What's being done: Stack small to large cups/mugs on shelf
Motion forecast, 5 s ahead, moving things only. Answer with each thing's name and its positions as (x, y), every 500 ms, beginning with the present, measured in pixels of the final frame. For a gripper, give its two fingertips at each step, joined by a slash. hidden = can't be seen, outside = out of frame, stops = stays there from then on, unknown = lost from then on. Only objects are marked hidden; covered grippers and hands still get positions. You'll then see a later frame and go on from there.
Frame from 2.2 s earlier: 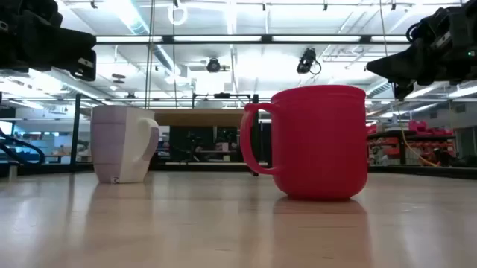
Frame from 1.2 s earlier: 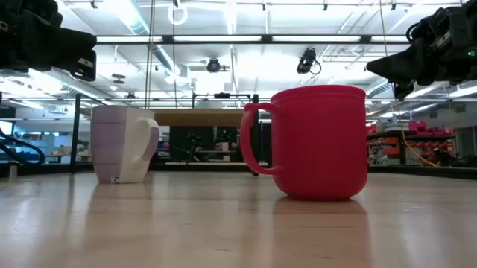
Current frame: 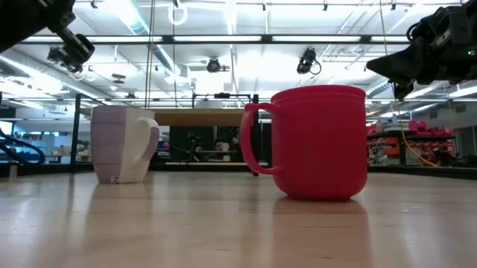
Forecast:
robot's left gripper: outside outside outside outside (101, 22)/(102, 19) (96, 50)/(97, 49) (106, 53)/(110, 48) (105, 82)/(110, 79) (115, 106)/(121, 105) (120, 110)/(126, 108) (111, 117)/(117, 116)
robot's right gripper: (366, 66)/(366, 67) outside outside outside (372, 24)/(374, 32) (371, 54)/(374, 60) (371, 56)/(374, 62) (371, 56)/(374, 62) (370, 59)/(374, 65) (374, 57)/(377, 63) (374, 56)/(377, 62)

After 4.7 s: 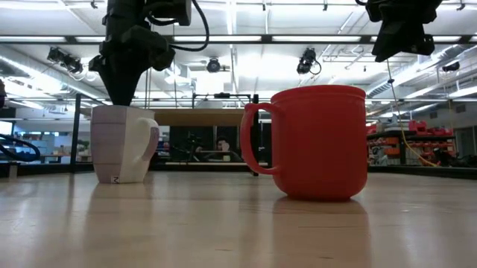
robot's left gripper: (119, 109)/(126, 107) (105, 127)/(112, 125) (115, 127)/(117, 126) (127, 129)/(128, 128) (129, 129)/(129, 128) (138, 115)/(140, 112) (91, 67)/(94, 62) (59, 45)/(66, 37) (76, 98)/(81, 82) (116, 132)/(123, 122) (113, 136)/(121, 128)
robot's right gripper: (374, 56)/(377, 63) (374, 56)/(377, 62) (374, 56)/(377, 62) (371, 54)/(375, 61) (370, 54)/(373, 61) (370, 54)/(373, 61) (370, 54)/(372, 60) (365, 49)/(368, 56) (343, 46)/(344, 53) (341, 61)/(342, 70) (330, 68)/(330, 76)

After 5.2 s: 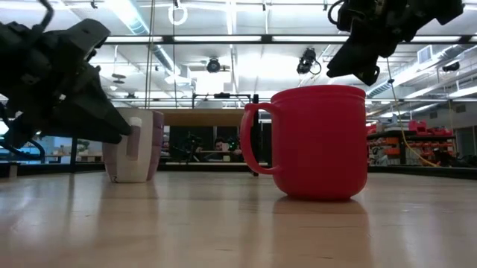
robot's left gripper: (121, 141)/(129, 133) (132, 141)/(141, 133) (138, 141)/(146, 134) (142, 137)/(145, 135) (139, 137)/(141, 135) (135, 138)/(137, 137) (146, 129)/(148, 127) (141, 130)/(144, 127) (145, 134)/(148, 131) (148, 134)/(152, 130) (148, 131)/(154, 124)
robot's right gripper: (329, 69)/(329, 76) (313, 67)/(313, 75) (265, 97)/(265, 99) (259, 87)/(259, 87) (252, 89)/(252, 90) (217, 101)/(217, 101) (194, 120)/(194, 121) (179, 126)/(179, 126) (173, 130)/(173, 130) (167, 124)/(167, 124) (168, 118)/(169, 119)

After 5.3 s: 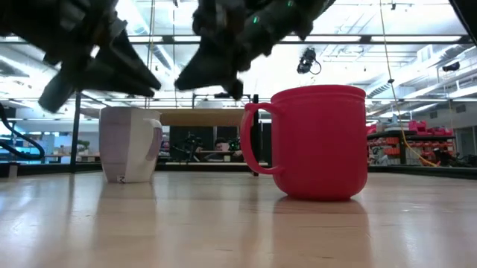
purple and white mug: (130, 144) (130, 144) (130, 144) (130, 144) (130, 144) (130, 144) (131, 144) (129, 143) (95, 142) (114, 144) (113, 144)
robot's left gripper: (155, 93)/(160, 87) (94, 49)/(96, 49) (98, 48)/(107, 46) (106, 72)/(121, 69) (99, 110)/(115, 108) (109, 121)/(118, 120) (118, 123)/(120, 123) (122, 123)/(122, 123) (105, 119)/(105, 119) (119, 122)/(119, 121) (121, 121)/(121, 120)
robot's right gripper: (180, 81)/(181, 86) (220, 43)/(221, 50) (261, 42)/(260, 48) (275, 45)/(273, 51) (272, 51)/(271, 56) (268, 49)/(267, 55) (265, 47)/(263, 52) (262, 46)/(260, 51) (261, 54)/(259, 58) (263, 57)/(262, 61) (264, 57)/(263, 61)

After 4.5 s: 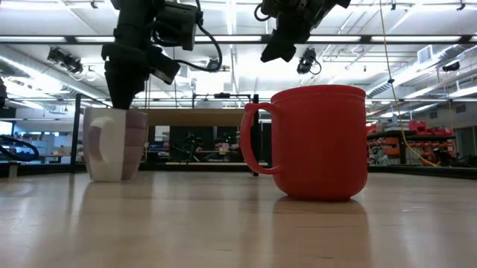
robot's left gripper: (119, 122)/(119, 121) (121, 121)/(121, 120) (114, 105)/(116, 103) (103, 106)/(108, 105) (100, 120)/(106, 120) (103, 121)/(107, 121) (106, 121)/(108, 121) (108, 123)/(114, 123) (110, 124)/(116, 123) (111, 125)/(118, 124) (111, 132)/(117, 131)

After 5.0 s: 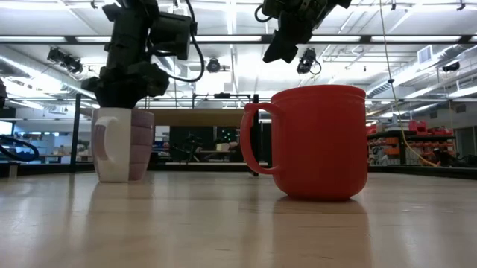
purple and white mug: (122, 144) (131, 130) (148, 81) (159, 62) (148, 72) (144, 81) (142, 85) (140, 87) (138, 89) stops
robot's left gripper: (111, 132)/(117, 131) (114, 129)/(115, 129) (120, 70)/(121, 69) (148, 57)/(149, 57) (136, 69)/(137, 69) (133, 73)/(133, 72) (132, 81)/(132, 80) (132, 81)/(132, 80) (130, 83)/(131, 83) stops
robot's right gripper: (266, 57)/(264, 61) (266, 57)/(264, 61) (266, 57)/(265, 61) (268, 56)/(267, 61) (251, 43)/(251, 48) (245, 44)/(245, 48) (241, 51)/(241, 55) stops

